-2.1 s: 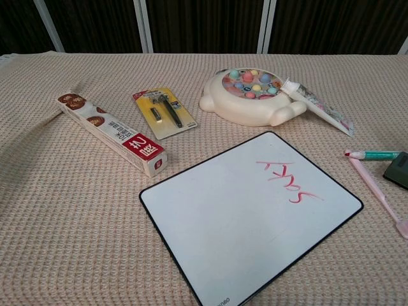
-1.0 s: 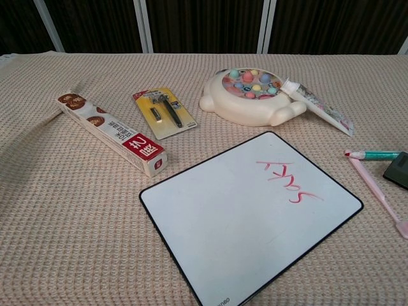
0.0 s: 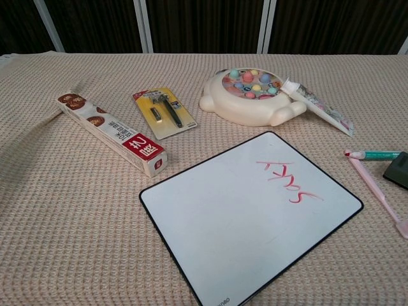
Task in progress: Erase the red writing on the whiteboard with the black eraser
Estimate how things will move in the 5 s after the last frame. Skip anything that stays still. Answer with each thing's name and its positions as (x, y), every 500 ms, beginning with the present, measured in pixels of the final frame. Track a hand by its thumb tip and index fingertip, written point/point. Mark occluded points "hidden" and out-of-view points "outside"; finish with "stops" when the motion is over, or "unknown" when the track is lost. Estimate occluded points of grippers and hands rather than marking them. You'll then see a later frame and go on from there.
black whiteboard eraser: (407, 173) (407, 173) (406, 174) (406, 174) (406, 174) (405, 173) (379, 158) (336, 136) (288, 133) (279, 150) (273, 153)
five-fingered robot hand: outside outside outside outside outside outside outside (333, 144)/(321, 118) (285, 142)/(272, 119) (277, 160)/(262, 138) (271, 163)/(256, 141)

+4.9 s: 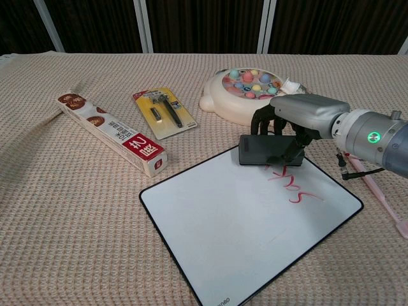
black whiteboard eraser: (271, 150) (282, 164) (311, 190) (307, 183) (292, 160) (283, 146) (290, 159) (302, 174) (298, 160) (317, 144) (367, 139)
five-fingered robot hand: (269, 160)/(254, 138) (280, 175)/(265, 151) (312, 204)/(292, 175) (308, 196)/(288, 168) (291, 170)/(275, 147) (281, 155)/(267, 133) (287, 171)/(274, 145) (300, 187)/(283, 159) (295, 172)/(281, 146) (312, 155)/(299, 130) (368, 152)/(350, 125)

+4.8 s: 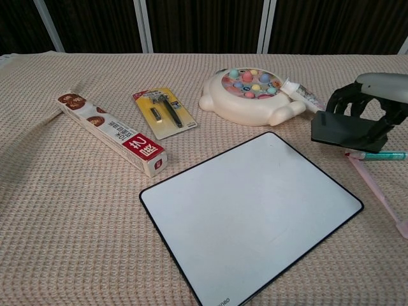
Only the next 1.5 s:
black whiteboard eraser: (348, 131) (397, 150) (404, 168) (400, 174)
five-fingered robot hand: (343, 143)/(329, 117) (405, 165)/(382, 136) (407, 182)/(395, 153) (407, 182)/(380, 139)

